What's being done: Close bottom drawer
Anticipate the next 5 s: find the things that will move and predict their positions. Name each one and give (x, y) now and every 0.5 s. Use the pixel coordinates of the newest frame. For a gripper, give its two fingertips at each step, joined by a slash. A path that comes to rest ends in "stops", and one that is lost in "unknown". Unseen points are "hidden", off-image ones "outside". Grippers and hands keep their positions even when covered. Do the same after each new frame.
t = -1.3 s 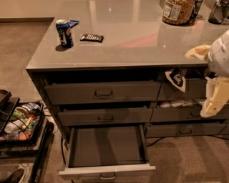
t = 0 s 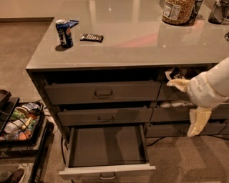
robot gripper with yellow fingers: (167, 84)/(189, 135) (158, 107)/(176, 158) (148, 129)/(162, 180) (147, 129)/(157, 178) (146, 128)/(151, 175) (144, 125)/(146, 170) (140, 120)/(140, 161) (137, 121)/(138, 163) (134, 129)/(136, 169) (129, 138)/(133, 177) (126, 144)/(129, 182)

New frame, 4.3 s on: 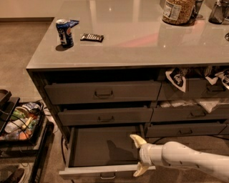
robot gripper with yellow fingers: (131, 135)/(135, 175) (127, 142)/(130, 181) (125, 145)/(128, 182) (123, 146)/(126, 182) (122, 147)/(125, 182) (120, 149)/(123, 180) (119, 156)/(120, 173) (119, 162)/(120, 166) (119, 163)/(120, 166) (121, 167)/(122, 169) (123, 170)/(123, 173)

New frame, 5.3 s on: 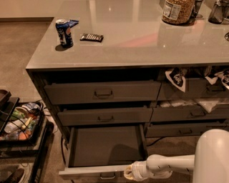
gray drawer with metal handle: (107, 152) (107, 152) (107, 152) (107, 150) (107, 149) (107, 145) (107, 144) (107, 142) (107, 139) (107, 137) (107, 135)
robot gripper with yellow fingers: (124, 173)/(125, 175) (125, 174)/(125, 176) (125, 174)/(125, 177) (124, 172)/(124, 174) (123, 169)/(123, 172) (121, 164)/(122, 167) (121, 162)/(121, 165) (121, 159)/(121, 161) (121, 154)/(121, 156) (123, 149)/(122, 151) (126, 146)/(125, 149)

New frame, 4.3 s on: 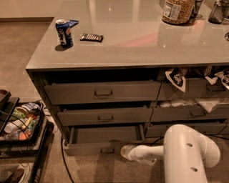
gray drawer with metal handle: (107, 138) (107, 136) (107, 134) (107, 133) (107, 133) (107, 132) (107, 131) stops
robot gripper with yellow fingers: (121, 150)/(121, 152) (125, 147)/(124, 150) (129, 145)/(128, 147) (132, 143)/(131, 145) (131, 140)/(130, 143) (129, 139)/(128, 141) (127, 137)/(126, 139) (125, 135)/(123, 137) (124, 134)/(123, 137) (123, 134)/(122, 136) (127, 135)/(126, 138)

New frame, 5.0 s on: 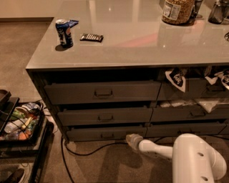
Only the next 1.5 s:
robot gripper with yellow fingers: (127, 135)/(126, 138) (128, 145)/(127, 147) (128, 149)/(126, 151) (126, 150)/(124, 152)

